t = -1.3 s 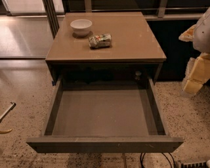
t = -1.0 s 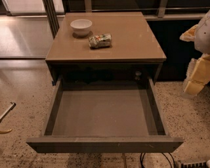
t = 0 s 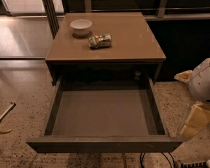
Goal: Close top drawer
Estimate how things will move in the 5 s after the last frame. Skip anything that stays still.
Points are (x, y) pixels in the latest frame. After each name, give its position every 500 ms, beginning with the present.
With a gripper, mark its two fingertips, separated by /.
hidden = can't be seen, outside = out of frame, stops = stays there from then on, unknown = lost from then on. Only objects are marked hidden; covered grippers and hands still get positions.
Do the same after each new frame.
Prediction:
grey drawer: (105, 111) (105, 111) (105, 111) (105, 111) (105, 111) (105, 110) (105, 105) (105, 100) (105, 90) (105, 81) (105, 77)
gripper with yellow fingers: (175, 77)/(181, 138) (170, 109)/(172, 150) (163, 141)/(164, 149) (160, 150)/(161, 156) (157, 152)/(158, 157) (153, 145)/(153, 149) (149, 137)/(151, 150) (146, 128)/(150, 156) (143, 114)/(147, 148) (139, 100)/(142, 136) (136, 99)/(137, 128)

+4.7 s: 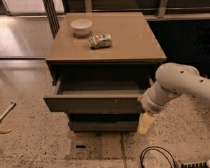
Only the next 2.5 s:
grey drawer: (105, 80) (105, 77) (105, 76) (105, 72) (105, 68) (105, 66)
gripper with yellow fingers: (138, 99)/(141, 133) (136, 99)/(136, 122) (135, 100)/(135, 105) (133, 92)/(133, 106) (132, 85)/(131, 107) (131, 80)/(130, 107)

